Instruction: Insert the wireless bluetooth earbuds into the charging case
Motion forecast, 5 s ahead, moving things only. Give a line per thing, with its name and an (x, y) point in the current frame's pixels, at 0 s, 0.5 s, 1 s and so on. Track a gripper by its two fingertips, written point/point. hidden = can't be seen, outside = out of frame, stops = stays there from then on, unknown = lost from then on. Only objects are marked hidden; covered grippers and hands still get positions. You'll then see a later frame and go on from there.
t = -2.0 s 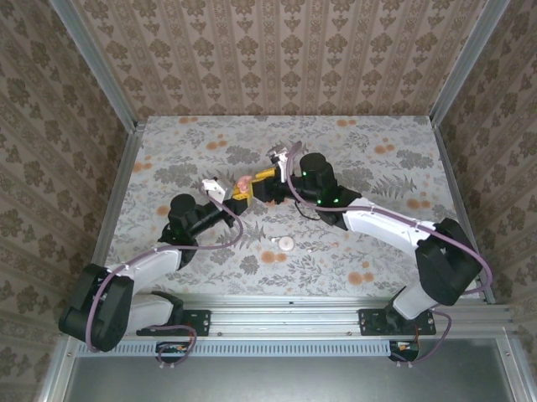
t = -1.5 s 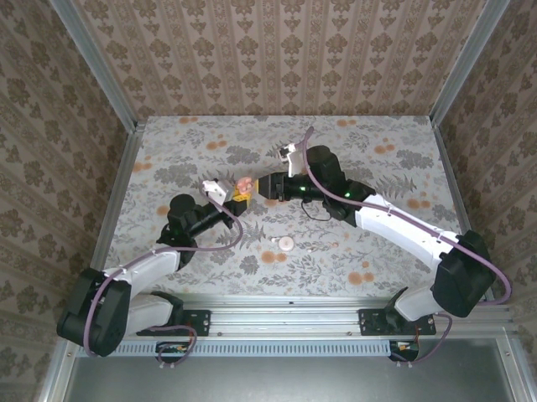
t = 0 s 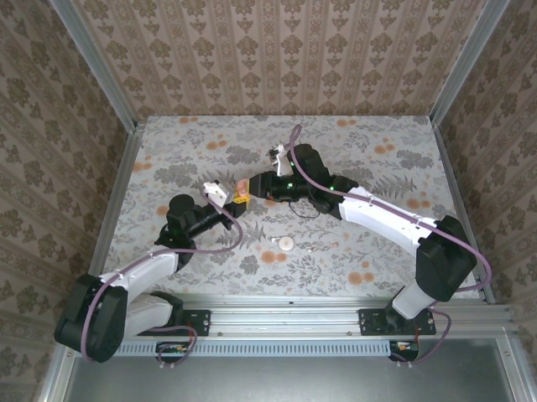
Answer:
pink charging case: (243, 187) (243, 187) (243, 188) (243, 188) (243, 188) (246, 190) (250, 193) (255, 198) (254, 200) (248, 199) (245, 199)
pink earbud: (246, 187) (246, 187) (246, 188) (246, 188) (246, 188) hidden (254, 196) (258, 199) (257, 200) (251, 200) (249, 200)
robot's left gripper: (246, 192)/(249, 196) (246, 193)/(249, 196) (246, 194)/(249, 197) (246, 194)/(249, 198) (246, 194)/(249, 198) (249, 196)/(252, 199) (250, 196)/(253, 199) (257, 205)/(260, 208) (253, 205)/(256, 208) (245, 203)/(248, 207) (244, 205)/(247, 208)
robot's right gripper: (247, 188)/(253, 189) (247, 188)/(253, 190) (246, 188)/(252, 190) (246, 189)/(252, 190) (245, 189)/(251, 191) (244, 188)/(249, 189) (247, 188)/(253, 189) (286, 195)/(294, 198) (315, 235)/(325, 242) (332, 235)/(339, 247) (335, 237)/(339, 249)

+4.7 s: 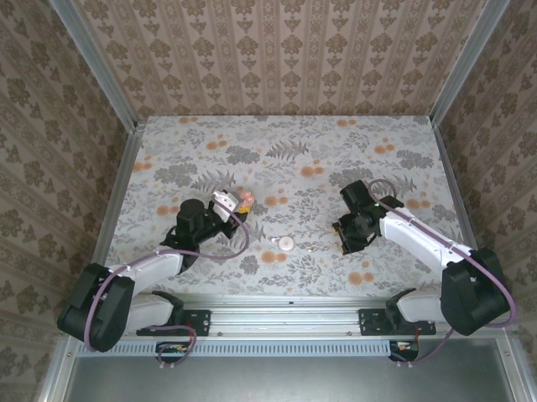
pink charging case: (246, 199) (245, 199) (246, 200) (249, 203) (250, 202) (251, 202) (252, 203) (254, 205) (257, 205) stops
pink earbud: (249, 199) (248, 200) (250, 202) (253, 203) (253, 203) (254, 203) (255, 204) (258, 206) (260, 206) stops
robot's left gripper: (244, 204)/(248, 207) (243, 204)/(246, 207) (244, 207)/(247, 210) (247, 208)/(250, 211) (248, 208)/(251, 211) (249, 207)/(252, 210) (250, 206)/(253, 209) (252, 207)/(255, 210) (257, 211)/(259, 214) (259, 210)/(261, 212) (260, 207)/(262, 210)
robot's right gripper: (337, 236)/(341, 248) (330, 235)/(334, 246) (330, 237)/(334, 248) (333, 237)/(336, 247) (333, 240)/(335, 246) (335, 242)/(336, 246) (336, 237)/(337, 240) (332, 214)/(334, 216) (311, 195)/(314, 197) (282, 186)/(286, 186) (270, 189)/(274, 188)

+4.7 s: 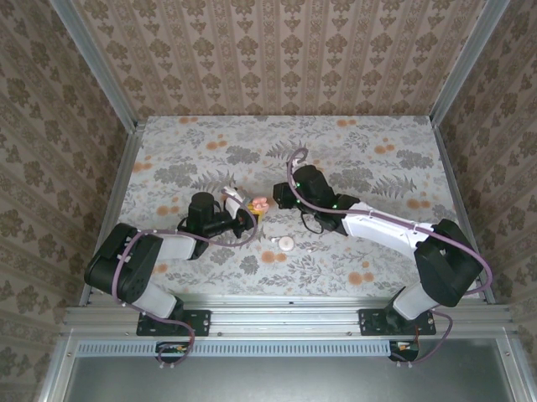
pink charging case: (260, 203) (260, 202) (256, 198) (254, 196) (254, 194) (255, 194) (255, 195) (255, 195) (255, 194) hidden (256, 195)
robot's left gripper: (260, 210)/(262, 213) (260, 207)/(262, 210) (257, 203)/(260, 206) (258, 200)/(260, 203) (259, 199)/(261, 202) (259, 199)/(261, 202) stops
robot's right gripper: (275, 189)/(279, 188) (268, 188)/(272, 187) (263, 191)/(267, 189) (263, 188)/(266, 186) (262, 189)/(266, 187) (262, 191)/(266, 188) (259, 194)/(264, 190) (257, 198)/(262, 193) (253, 195)/(261, 189) (256, 188)/(266, 183) (265, 189)/(276, 183)

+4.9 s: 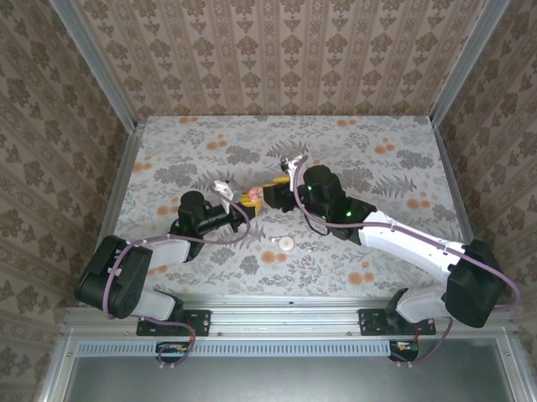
pink charging case: (256, 194) (258, 199) (258, 199) (259, 201) (260, 204) stops
pink earbud: (258, 196) (260, 201) (260, 201) (262, 203) (264, 205) (265, 207) (266, 208) hidden hidden hidden hidden
pink earbud: (253, 198) (256, 202) (255, 203) (256, 205) (258, 207) (259, 208) (260, 209) hidden hidden hidden hidden
robot's left gripper: (258, 200)/(260, 203) (261, 205)/(263, 208) (259, 205)/(261, 208) (259, 207)/(261, 211) (260, 210)/(262, 214) (261, 211)/(263, 215) (262, 212)/(264, 216) (261, 211)/(263, 215) stops
robot's right gripper: (264, 187)/(274, 181) (265, 194)/(278, 185) (267, 192)/(287, 176) (276, 199)/(291, 176) (279, 210)/(287, 181) (278, 216)/(278, 191) (269, 221)/(265, 197) (268, 225)/(262, 203) (269, 223)/(264, 203) (273, 222)/(269, 202) (275, 223)/(270, 202)

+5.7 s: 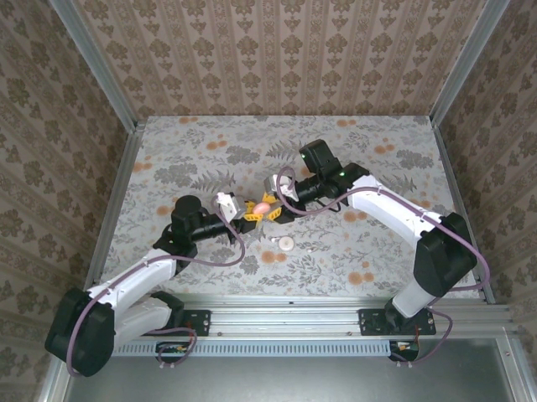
pink charging case: (262, 208) (262, 207) (261, 207) (261, 206) (267, 207) (274, 208) (276, 210) (274, 206) (275, 206) (280, 210) (286, 212)
robot's left gripper: (260, 210)/(262, 214) (261, 211)/(263, 215) (260, 209)/(262, 214) (259, 208)/(261, 213) (258, 207)/(262, 215) (240, 188)/(259, 212) (209, 180)/(235, 193) (194, 185)/(222, 190) (191, 192)/(218, 193) stops
robot's right gripper: (266, 218)/(263, 205) (274, 217)/(272, 204) (272, 212)/(269, 200) (264, 213)/(263, 207) (265, 213)/(264, 209) (279, 213)/(279, 209) (284, 222)/(286, 220) (279, 212)/(281, 211) (278, 211)/(280, 210) (282, 215)/(284, 214) (284, 209)/(292, 206)

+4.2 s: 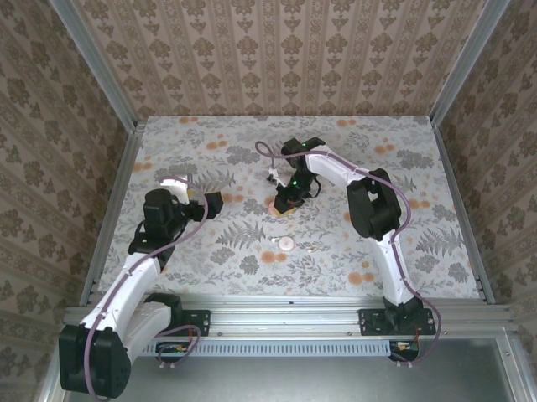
pink charging case: (276, 209) (283, 210) (290, 211) (297, 209) (297, 209) (297, 209) hidden hidden hidden hidden hidden
robot's left gripper: (191, 191)/(218, 192) (191, 193)/(218, 193) (192, 190)/(218, 191) (196, 192)/(221, 193) (201, 199)/(224, 199) (202, 204)/(225, 202) (198, 209)/(221, 208) (195, 208)/(219, 207) (197, 209)/(222, 211) (199, 209)/(223, 211) (204, 207)/(227, 211)
robot's right gripper: (280, 215)/(282, 214) (284, 215)/(288, 213) (285, 208)/(294, 204) (289, 204)/(301, 198) (286, 202)/(302, 198) (284, 211)/(301, 209) (285, 233)/(304, 228) (278, 253)/(298, 244) (280, 248)/(296, 241) (287, 247)/(299, 241) (271, 215)/(285, 215)

